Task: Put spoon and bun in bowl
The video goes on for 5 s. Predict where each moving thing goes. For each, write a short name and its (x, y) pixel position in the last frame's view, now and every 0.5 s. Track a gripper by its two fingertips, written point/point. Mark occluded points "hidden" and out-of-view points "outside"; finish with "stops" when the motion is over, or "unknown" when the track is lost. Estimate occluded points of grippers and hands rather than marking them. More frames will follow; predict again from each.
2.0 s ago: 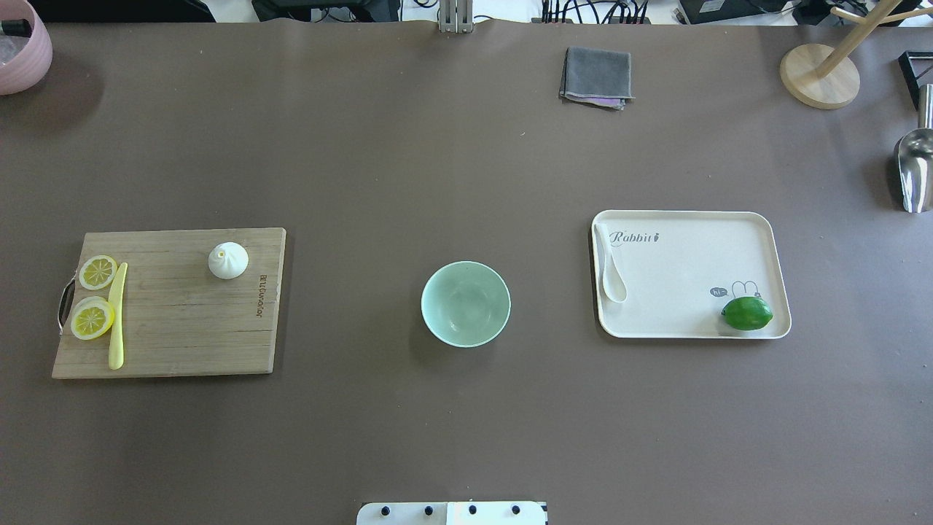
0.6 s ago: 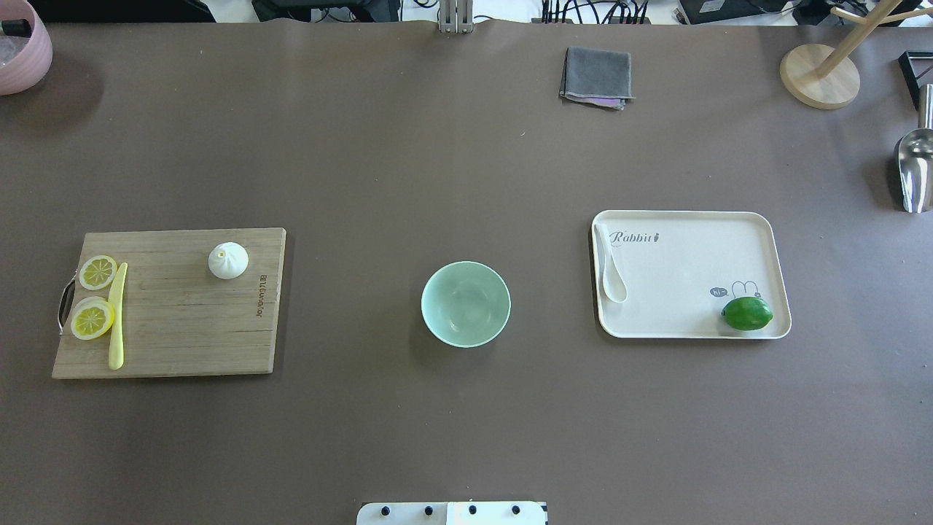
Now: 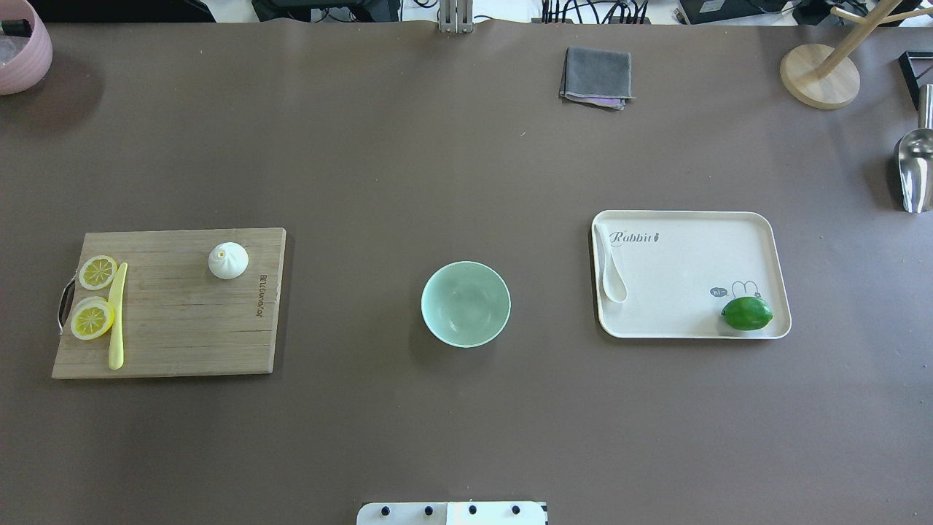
white ceramic spoon: (611, 268) (611, 268) (611, 268) (611, 268) (611, 268) (611, 268) (611, 268) (611, 268) (611, 268) (612, 265) (618, 244)
robot's left gripper: outside outside outside outside/(14, 133) outside/(43, 123) outside/(48, 123) (2, 105)/(53, 119) (6, 102)/(56, 116) (6, 102)/(56, 115) (9, 98)/(60, 111) (62, 105)/(110, 115)
robot's right gripper: outside outside (929, 187)/outside (772, 190)/(823, 176) (679, 205)/(732, 202) (614, 231)/(665, 230) (598, 239)/(639, 239) (603, 245)/(622, 245) (600, 251)/(617, 251) (602, 252)/(614, 252) (607, 227)/(616, 227)

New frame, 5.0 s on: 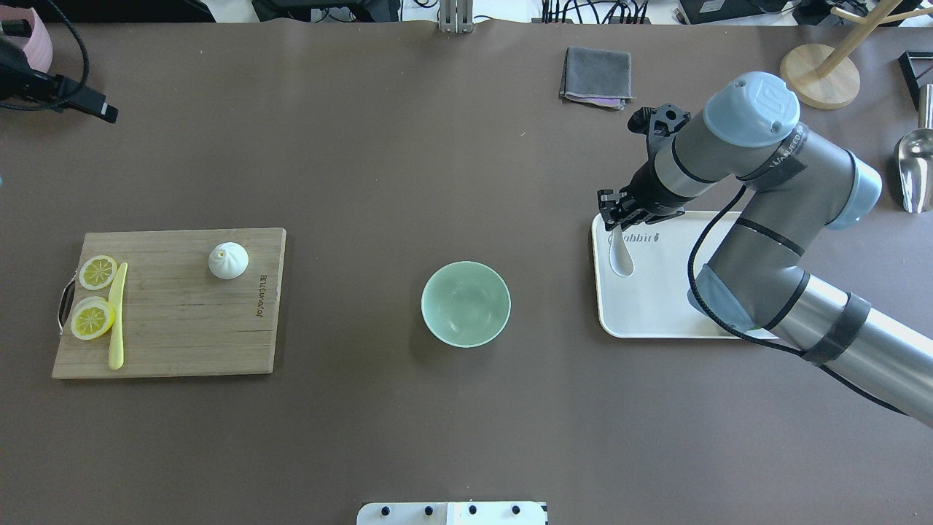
white ceramic spoon: (618, 244) (589, 227) (547, 233) (520, 243) (507, 248) (485, 285) (478, 308) (470, 291) stops
white steamed bun: (227, 260) (227, 260) (227, 260) (231, 251) (241, 232) (286, 198) (309, 188) (354, 214) (424, 267) (454, 287) (461, 289)
robot's left gripper: (62, 105)/(110, 115) (169, 179)/(215, 187) (201, 237)/(247, 246) (227, 259)/(252, 265) (233, 231)/(243, 233) (282, 192)/(288, 191) (303, 185)/(309, 184) (344, 207)/(351, 206) (424, 264)/(431, 264) (445, 283)/(451, 282) (414, 273)/(466, 264)
robot's right gripper: (607, 227)/(616, 227) (582, 206)/(591, 207) (532, 211)/(541, 213) (512, 220)/(522, 221) (497, 222)/(507, 223) (475, 258)/(485, 258) (469, 282)/(479, 282) (471, 246)/(518, 249) (539, 181)/(595, 188) (579, 168)/(634, 173) (614, 172)/(667, 170)

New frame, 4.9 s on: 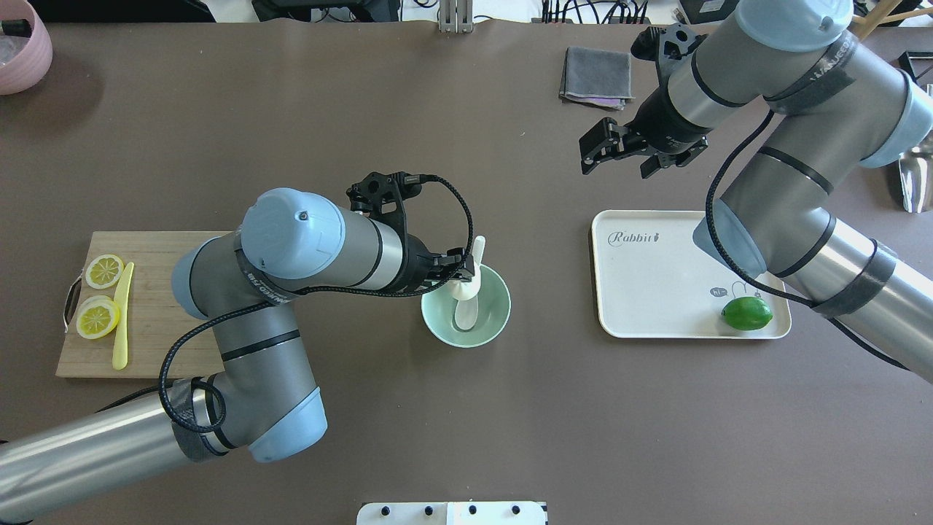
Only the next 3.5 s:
white steamed bun: (465, 280) (451, 312) stops
robot's left gripper: (427, 277)/(467, 270) (382, 241)/(436, 233) (231, 147)/(291, 155) outside/(51, 106) outside outside outside outside
robot's right gripper: (596, 170)/(649, 172) (674, 163)/(725, 154) (770, 151)/(822, 138) (870, 137)/(924, 135) outside outside outside outside

